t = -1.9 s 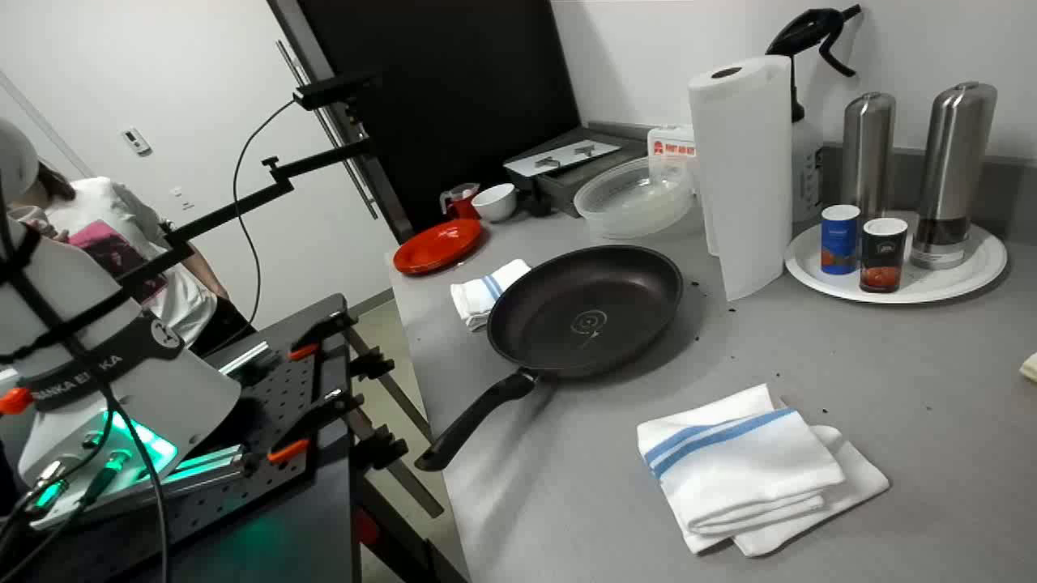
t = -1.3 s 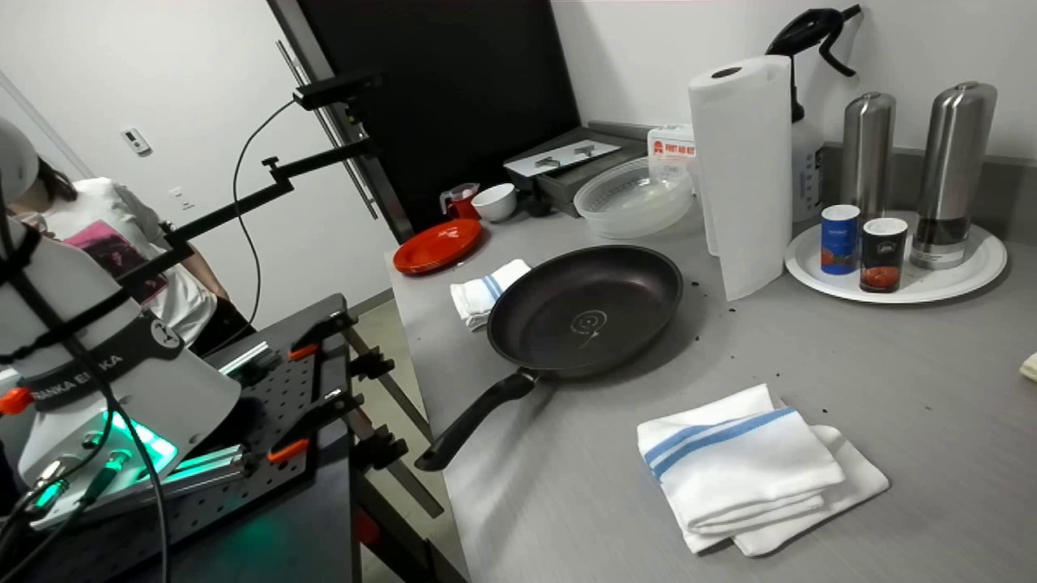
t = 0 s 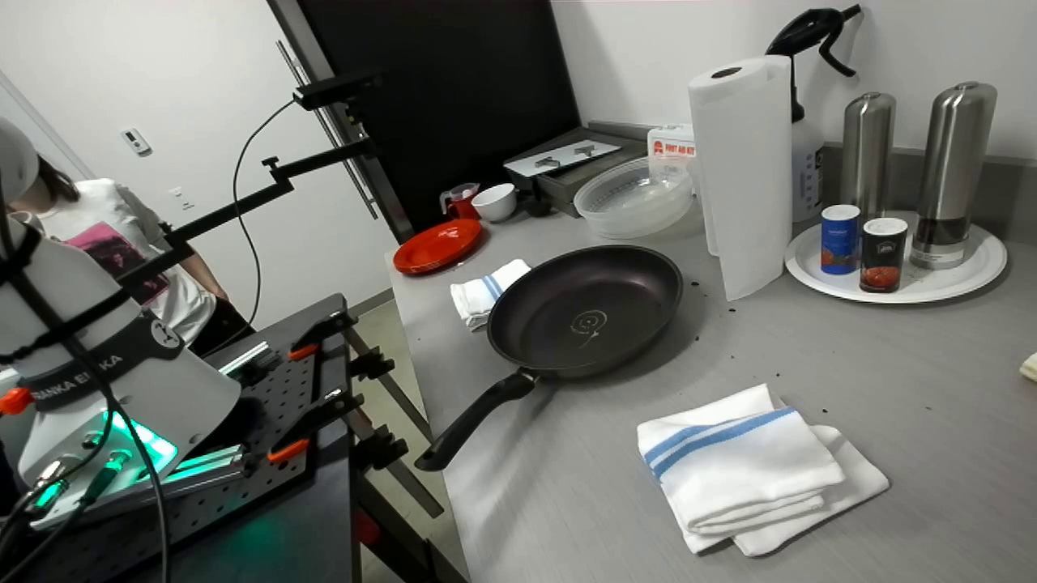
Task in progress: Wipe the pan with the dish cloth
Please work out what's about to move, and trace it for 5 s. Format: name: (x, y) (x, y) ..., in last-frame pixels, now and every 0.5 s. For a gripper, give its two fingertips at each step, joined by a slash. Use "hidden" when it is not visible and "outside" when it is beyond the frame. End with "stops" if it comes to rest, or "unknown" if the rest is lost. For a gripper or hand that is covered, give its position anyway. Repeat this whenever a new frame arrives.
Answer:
gripper: outside outside outside (470, 2)/(490, 1) (527, 105)/(552, 78) (565, 219)/(592, 169) (598, 298)/(622, 236) (620, 376)/(644, 307) (656, 403)/(672, 334) (681, 452)/(694, 378) (697, 483)/(709, 406)

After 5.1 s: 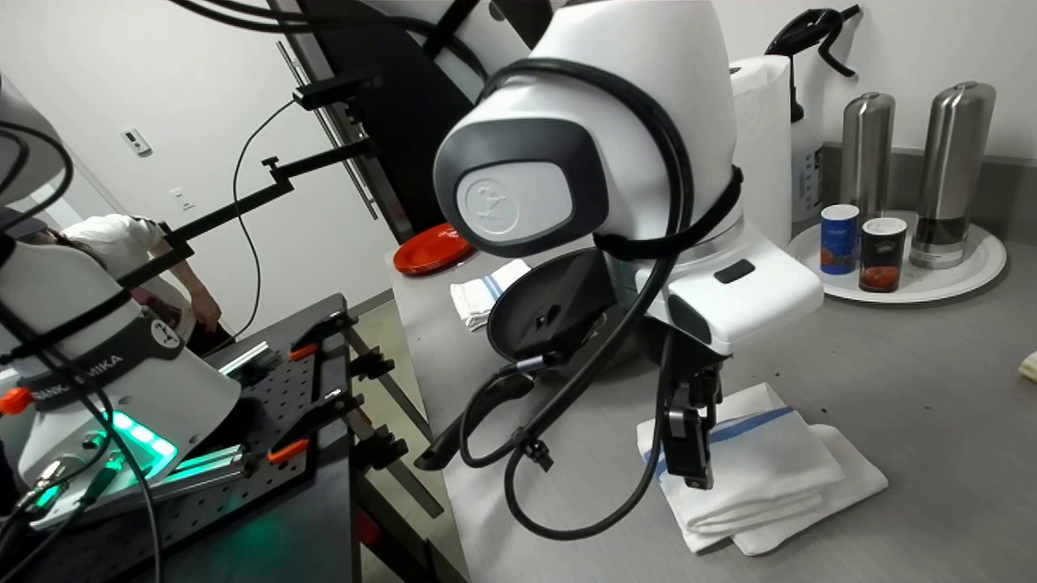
white dish cloth with blue stripes: (757, 468) (757, 468) (757, 468) (757, 468) (757, 468) (759, 468) (766, 466) (790, 460) (811, 457) (821, 460) (824, 458)
gripper: (701, 485)/(711, 407) (710, 485)/(714, 406) (707, 485)/(709, 405) (707, 485)/(708, 405) (697, 473)/(699, 398) (697, 476)/(698, 405) (718, 488)/(717, 417) (742, 472)/(739, 438) (761, 464)/(759, 446) (772, 469)/(769, 444) (771, 465)/(769, 448)

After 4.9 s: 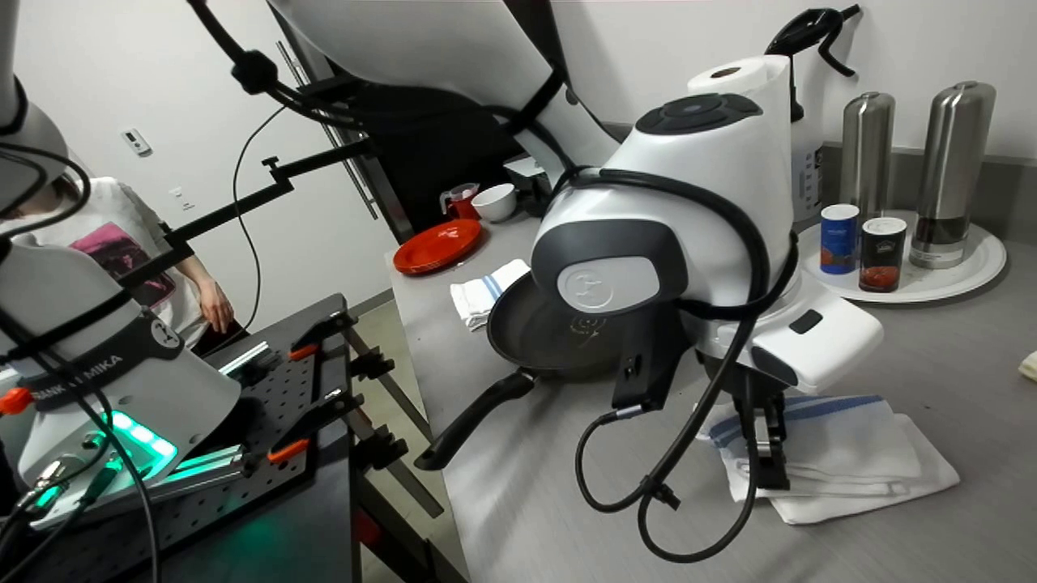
white dish cloth with blue stripes: (825, 457) (823, 460) (822, 464) (822, 465) (822, 465) (822, 464) (823, 461) (822, 457) (802, 440) (767, 402) (733, 353)
gripper: (773, 461)/(771, 448) (774, 476)/(767, 429) (773, 479)/(762, 407) (772, 477)/(762, 405) (777, 477)/(766, 405) (784, 480)/(773, 412) (780, 467)/(776, 440) (779, 457)/(777, 447) (765, 439)/(763, 429) (749, 405)/(745, 396) (729, 347)/(725, 339)

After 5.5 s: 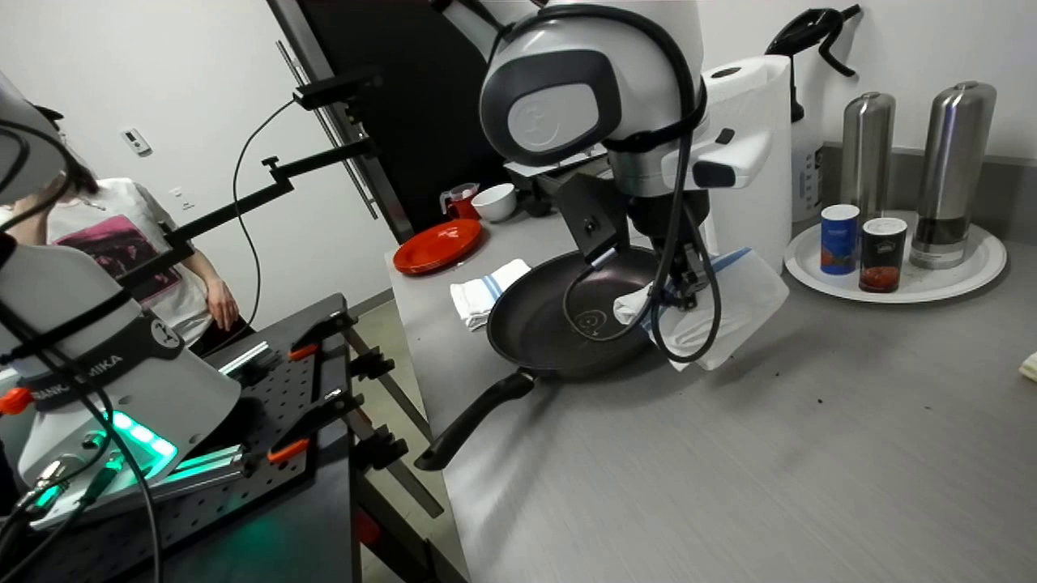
white dish cloth with blue stripes: (702, 308) (658, 303) (628, 296) (613, 301) (619, 309) (620, 318) (615, 316) (610, 313) (604, 309) (588, 305) (564, 298)
gripper: (689, 308)/(684, 303) (640, 310)/(637, 305) (616, 298)/(612, 294) (601, 306)/(598, 301) (613, 318)/(610, 314) (621, 336)/(618, 332) (618, 335)/(616, 331) (607, 329)/(604, 324) (593, 322)/(591, 317) (578, 316)/(577, 311) (549, 309)/(547, 305)

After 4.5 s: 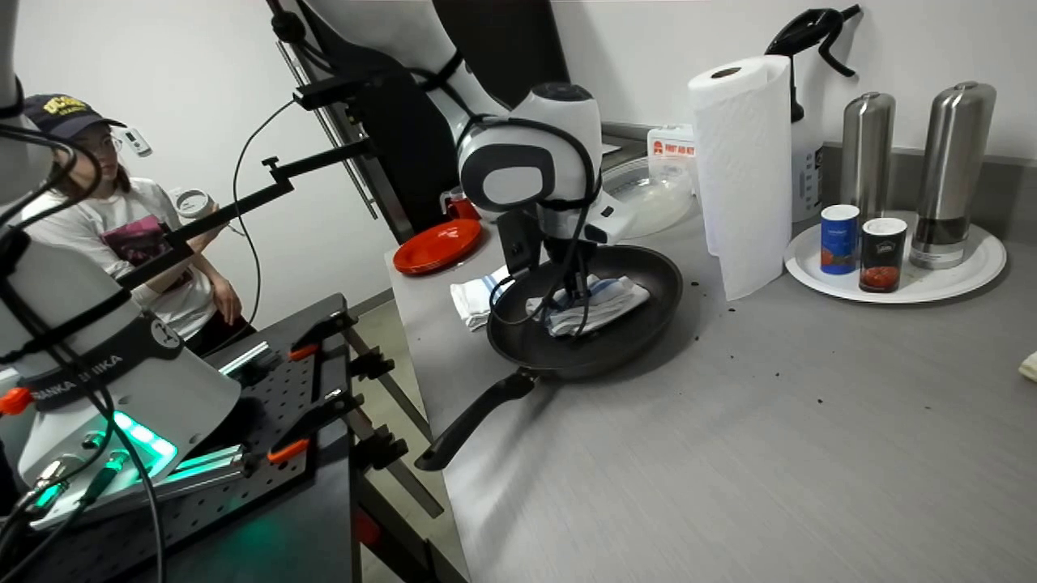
white dish cloth with blue stripes: (587, 304) (562, 297) (548, 294) (554, 291) (579, 274) (628, 274) (724, 311) (820, 347) (821, 414) (815, 455) (812, 465)
gripper: (577, 315)/(575, 311) (547, 309)/(545, 304) (541, 308)/(540, 303) (545, 302)/(544, 297) (562, 272)/(560, 266) (618, 268)/(615, 262) (717, 295)/(714, 288) (790, 343)/(786, 335) (789, 423)/(785, 414) (786, 446)/(777, 417) (774, 429)/(751, 369)

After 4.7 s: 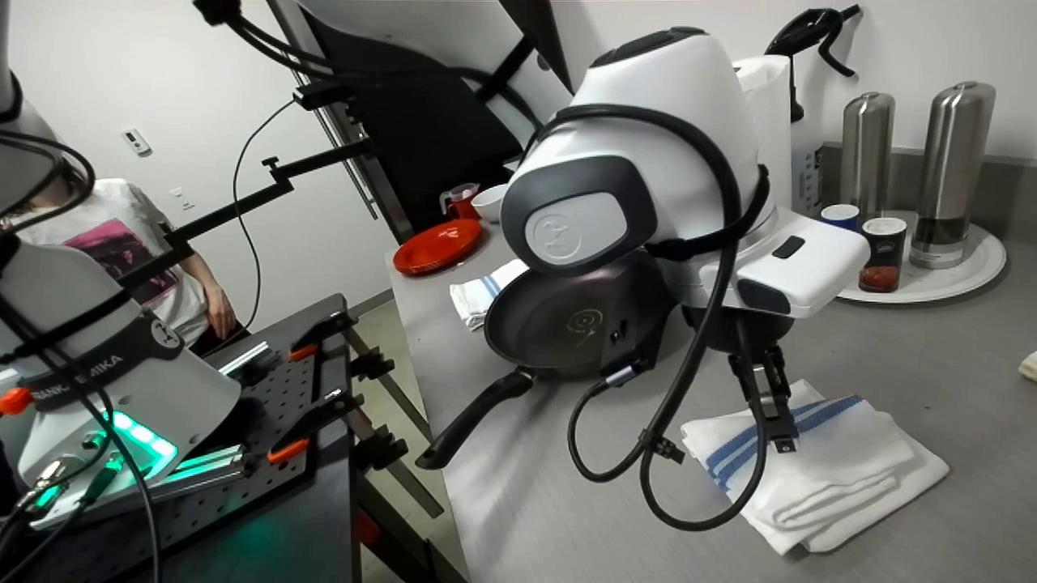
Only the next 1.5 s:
gripper: (787, 448)/(773, 402) (770, 400)/(739, 338) (723, 360)/(688, 304) (653, 350)/(625, 295)

